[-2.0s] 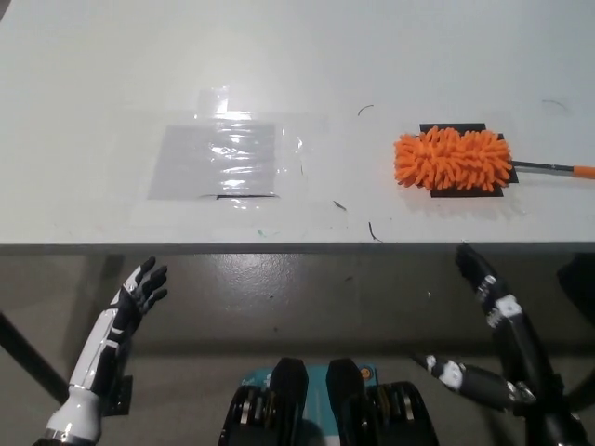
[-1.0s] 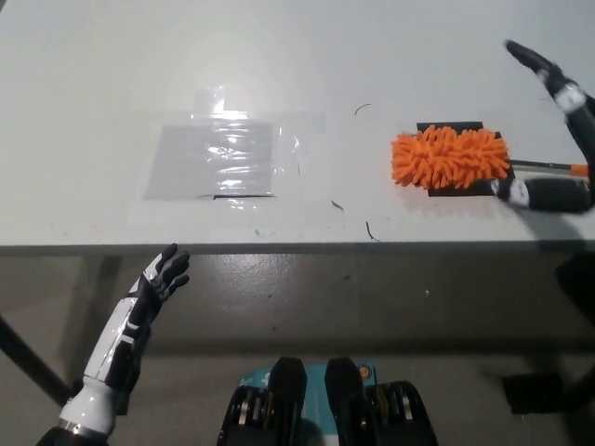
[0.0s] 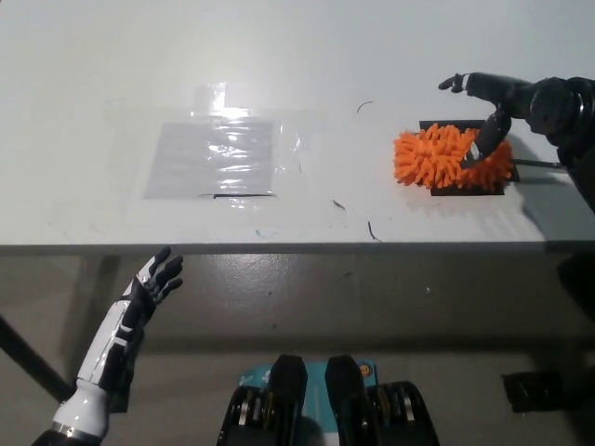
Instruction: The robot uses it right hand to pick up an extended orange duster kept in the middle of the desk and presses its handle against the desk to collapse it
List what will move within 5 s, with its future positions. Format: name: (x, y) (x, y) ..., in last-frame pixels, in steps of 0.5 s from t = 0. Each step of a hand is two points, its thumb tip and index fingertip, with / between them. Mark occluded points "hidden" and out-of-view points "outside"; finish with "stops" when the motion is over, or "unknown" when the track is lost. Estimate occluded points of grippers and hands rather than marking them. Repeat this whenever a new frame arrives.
orange duster: (470, 162) (470, 162) (470, 162) (470, 161) (470, 153) (468, 117) (482, 71) hidden (493, 2) (489, 7) (489, 19)
right hand: (461, 166)/(439, 87) (452, 181)/(424, 103) (456, 186)/(429, 113) (462, 196)/(444, 130) (449, 174)/(445, 122) (442, 138)/(451, 87) (456, 90)/(468, 40) outside outside outside (471, 0)/(522, 0)

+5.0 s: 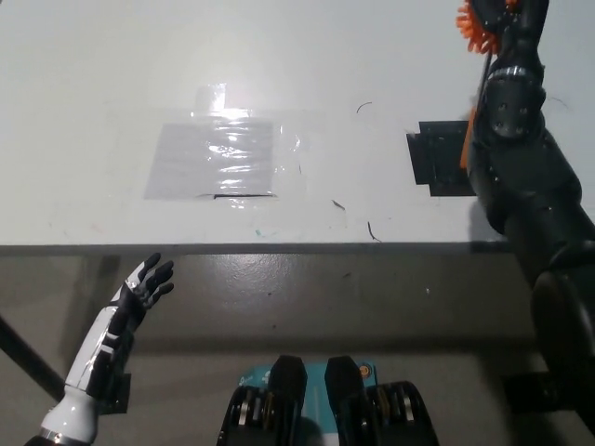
orange duster: (489, 19) (481, 57) (483, 70) (492, 106) (485, 109) (480, 46) (430, 17) (424, 61) (458, 106) stops
right hand: (471, 0)/(522, 0) (453, 40)/(515, 30) (448, 75)/(509, 59) (447, 130)/(504, 119) (445, 136)/(498, 124) (464, 77)/(507, 43) (479, 27)/(493, 4) (470, 81)/(465, 37) (455, 136)/(453, 78) (433, 80)/(444, 46) (426, 51)/(448, 21)

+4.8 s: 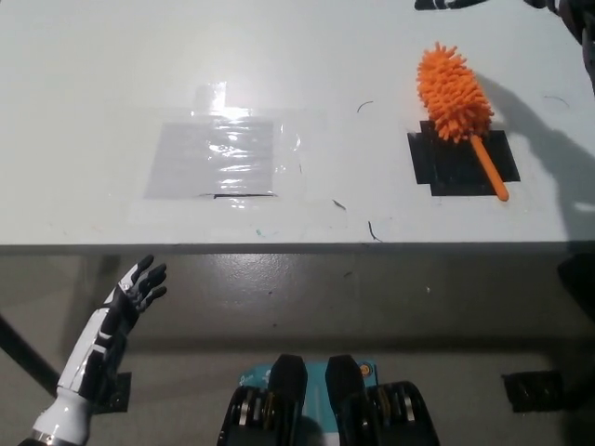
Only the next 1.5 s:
left hand: (137, 266)/(152, 256) (142, 260)/(158, 250) (150, 247)/(166, 236) (158, 239)/(181, 222)
right hand: (416, 5)/(437, 0) (442, 119)/(464, 52) (437, 244)/(460, 148) (411, 311)/(448, 204)

